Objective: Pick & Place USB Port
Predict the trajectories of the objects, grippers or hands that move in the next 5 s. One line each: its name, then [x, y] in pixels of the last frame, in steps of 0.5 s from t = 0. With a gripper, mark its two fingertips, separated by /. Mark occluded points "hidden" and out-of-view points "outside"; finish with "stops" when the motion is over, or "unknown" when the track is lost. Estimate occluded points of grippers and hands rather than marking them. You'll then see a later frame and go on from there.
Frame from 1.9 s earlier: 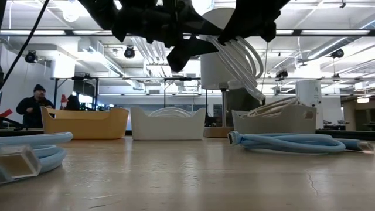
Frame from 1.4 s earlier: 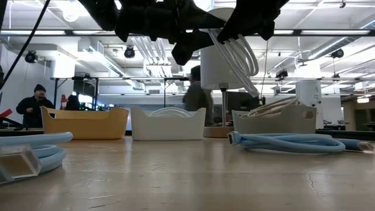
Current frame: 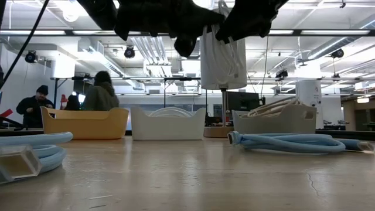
coiled white cable: [223, 47] [196, 73] [177, 88] [175, 91] [173, 96] [171, 101] [168, 111] [166, 115] stops
robot's left gripper: [222, 23]/[222, 21] [194, 54]/[194, 52] [176, 74]/[176, 72] [173, 74]/[172, 71] [174, 90]/[173, 82] [167, 88]/[167, 80] [146, 98]/[149, 94] [144, 65]/[145, 59] [124, 38]/[114, 25] [78, 88]/[62, 78] [50, 145]/[28, 141]
robot's right gripper: [218, 39]/[220, 42] [227, 31]/[230, 36] [226, 40]/[229, 43] [226, 40]/[229, 44] [226, 40]/[229, 44] [227, 42]/[230, 46] [229, 47]/[231, 50] [230, 48]/[232, 51] [226, 49]/[229, 53] [225, 48]/[227, 52] [226, 51]/[229, 54]

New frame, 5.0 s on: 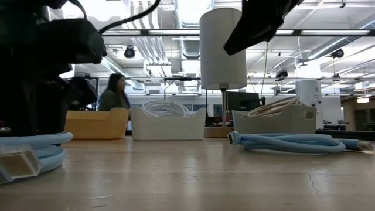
coiled blue cable: [25, 156] [31, 156] [49, 138] [68, 118] [85, 102] [95, 111] [100, 115] stops
yellow basket: [85, 124] [85, 124] [85, 124] [85, 124] [86, 124] [92, 124] stops
robot's left gripper: [51, 143]/[29, 139] [41, 168]/[22, 169] [86, 104]/[84, 104] [103, 54]/[103, 54] [90, 88]/[91, 90] [99, 97]/[100, 99] [93, 98]/[97, 105] [113, 71]/[120, 71] [149, 53]/[151, 45] [154, 66]/[156, 59] [154, 66]/[156, 58]
robot's right gripper: [226, 50]/[228, 53] [237, 71]/[239, 72] [236, 71]/[239, 73] [234, 69]/[237, 72] [234, 69]/[237, 71] [233, 68]/[235, 70] [234, 68]/[236, 71] [241, 74]/[243, 80] [281, 106]/[282, 112] [284, 114]/[282, 121] [277, 152]/[271, 150]

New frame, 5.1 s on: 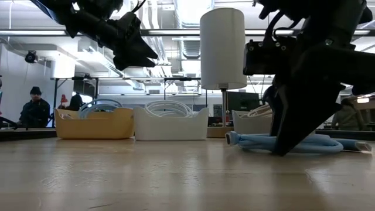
coiled blue cable: [294, 144] [240, 106] [196, 68] [178, 40] [172, 42] [159, 59] [135, 59] [103, 48] [97, 68] [97, 93] [95, 105]
robot's left gripper: [154, 65]/[157, 58] [156, 46]/[147, 37] [147, 31]/[129, 23] [146, 21]/[119, 19] [154, 37]/[139, 39] [147, 38]/[141, 38] [137, 50]/[134, 50] [112, 31]/[112, 30] [104, 53]/[104, 53] [108, 85]/[107, 85] [103, 105]/[102, 104]
robot's right gripper: [278, 157]/[273, 154] [244, 121]/[243, 121] [193, 38]/[191, 41] [182, 17]/[180, 21] [178, 13]/[175, 18] [179, 23]/[176, 32] [184, 52]/[183, 57] [206, 81]/[204, 83] [202, 82]/[200, 84] stops

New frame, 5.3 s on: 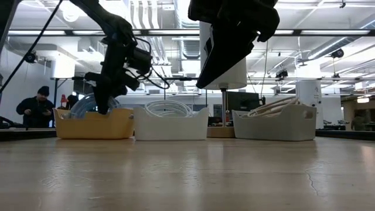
coiled blue cable: hidden hidden hidden hidden hidden hidden hidden [285, 110] [217, 73] [212, 66] [208, 66]
robot's left gripper: [101, 113]/[99, 113] [99, 95]/[96, 97] [110, 67]/[109, 66] [140, 40]/[138, 38] [147, 41]/[145, 38] [149, 39]/[147, 37] [147, 46]/[145, 44] [162, 38]/[161, 35] [171, 64]/[169, 58] [187, 66]/[186, 57] [194, 62]/[194, 54]
robot's right gripper: [201, 85]/[199, 86] [201, 85]/[200, 86] [235, 87]/[234, 90] outside/[366, 93] outside outside outside [259, 86]/[259, 85] [229, 66]/[230, 65] [229, 58]/[230, 57] [225, 55]/[228, 54]

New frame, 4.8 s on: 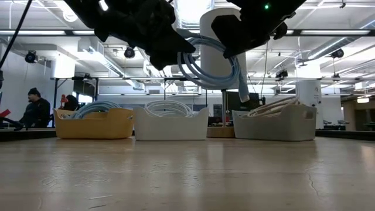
coiled blue cable: [210, 64] [204, 69] [194, 81] [165, 82] [130, 79] [101, 81] [96, 98] [98, 108] [100, 115] stops
robot's left gripper: [194, 61]/[193, 51] [193, 60]/[193, 57] [186, 70]/[186, 68] [142, 53]/[142, 52] [104, 40]/[104, 39] [102, 71]/[102, 70] [97, 91]/[97, 89] [96, 96]/[96, 94] [93, 77]/[94, 76] [113, 51]/[115, 48] [120, 59]/[120, 57]
robot's right gripper: [226, 55]/[228, 55] [223, 62]/[227, 61] [220, 71]/[228, 70] [223, 73]/[230, 73] [223, 74]/[230, 73] [224, 76]/[231, 75] [227, 80]/[233, 79] [230, 84]/[236, 83] [228, 81]/[233, 79] [250, 45]/[253, 45] [246, 24]/[245, 27]

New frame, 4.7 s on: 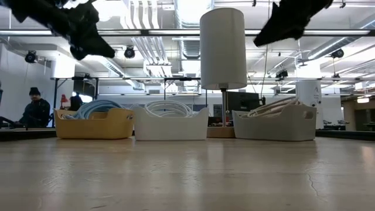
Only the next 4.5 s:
robot's left gripper: [113, 55]/[114, 53] [116, 56]/[116, 54] [103, 50]/[102, 47] [101, 65]/[100, 63] [101, 68]/[100, 65] stops
robot's right gripper: [255, 44]/[257, 46] [258, 37]/[258, 39] [281, 44]/[281, 46] [289, 55]/[288, 57] [290, 68]/[288, 69] stops

